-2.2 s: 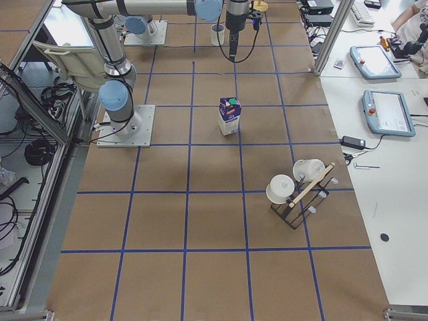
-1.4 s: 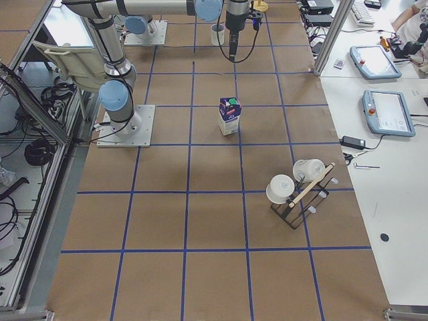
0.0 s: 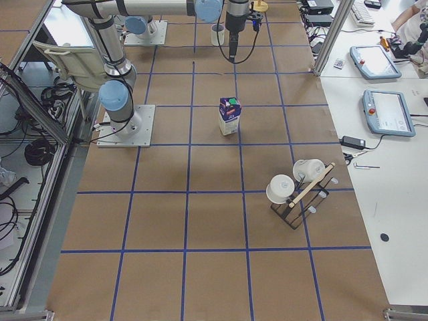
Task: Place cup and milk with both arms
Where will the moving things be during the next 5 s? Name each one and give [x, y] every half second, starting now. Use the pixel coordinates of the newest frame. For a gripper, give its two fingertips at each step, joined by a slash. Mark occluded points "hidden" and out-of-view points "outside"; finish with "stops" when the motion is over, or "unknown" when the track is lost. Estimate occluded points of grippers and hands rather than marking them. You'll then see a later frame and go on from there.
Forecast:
robot's left gripper: outside outside outside outside outside outside [221, 12]/[223, 21] [221, 24]/[222, 33] [220, 31]/[221, 39] [219, 32]/[220, 38] [220, 35]/[220, 35]
robot's right gripper: [232, 49]/[231, 62] [232, 50]/[231, 62] [231, 53]/[231, 64] [230, 61]/[230, 71] [232, 72]/[232, 81] [232, 83]/[233, 95] [230, 90]/[231, 103] [228, 95]/[229, 107] [230, 97]/[230, 109] stops

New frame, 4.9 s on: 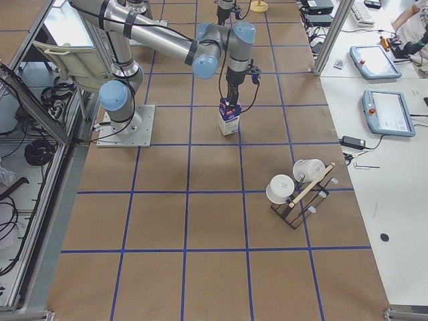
blue and white milk carton: [229, 116] [229, 116] [229, 116] [229, 116] [229, 116] [229, 116] [229, 116] [233, 112] [238, 108] [240, 94] [241, 79]
robot's left gripper: [219, 35]/[219, 35] [225, 35]/[225, 36] [232, 45]/[232, 46] [232, 58]/[232, 59] [227, 64]/[227, 65] [227, 66]/[227, 67] [230, 68]/[230, 69] [231, 62]/[234, 67] [235, 40]/[239, 49] [232, 7]/[232, 16] outside/[224, 1]
robot's right gripper: [229, 99]/[230, 109] [228, 98]/[232, 110] [228, 98]/[233, 109] [228, 100]/[233, 112] [228, 100]/[233, 112] [230, 98]/[235, 110] [231, 100]/[234, 109] [232, 101]/[234, 107] [239, 95]/[240, 101] [251, 76]/[251, 81] [247, 62]/[247, 67]

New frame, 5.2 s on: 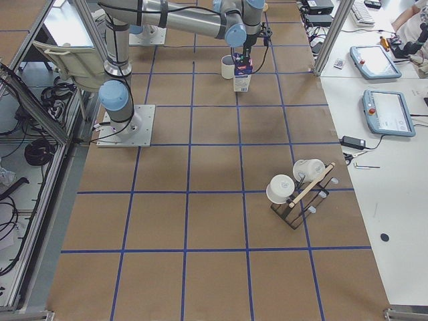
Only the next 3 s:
robot's right gripper: [245, 60]/[245, 65] [240, 58]/[240, 63] [239, 57]/[239, 63] [241, 51]/[241, 63] [244, 55]/[242, 68] [238, 55]/[236, 68] [228, 54]/[226, 66]

